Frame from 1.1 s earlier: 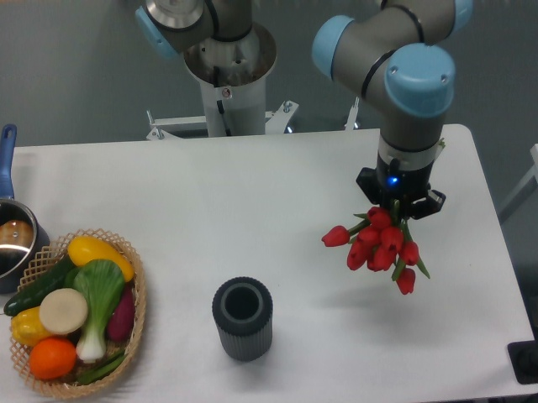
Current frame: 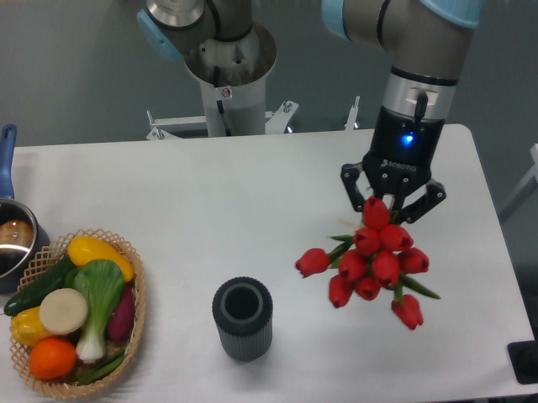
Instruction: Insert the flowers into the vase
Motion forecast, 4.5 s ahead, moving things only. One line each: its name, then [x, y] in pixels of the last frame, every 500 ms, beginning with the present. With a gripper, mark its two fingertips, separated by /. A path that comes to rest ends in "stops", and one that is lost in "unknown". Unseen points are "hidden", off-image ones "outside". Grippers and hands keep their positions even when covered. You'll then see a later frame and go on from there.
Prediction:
red tulip bouquet: [370, 261] [313, 254] [260, 254] [246, 263] [237, 275] [231, 283] [224, 292] [230, 303] [234, 299] [234, 296]
gripper: [379, 240]/[379, 240] [315, 246]/[315, 246] [268, 255]/[268, 255] [259, 263]/[259, 263] [250, 278]/[250, 278] [245, 283]/[243, 282] [242, 291]/[231, 279] [265, 307]/[231, 272] [291, 303]/[247, 264] [330, 289]/[283, 256]

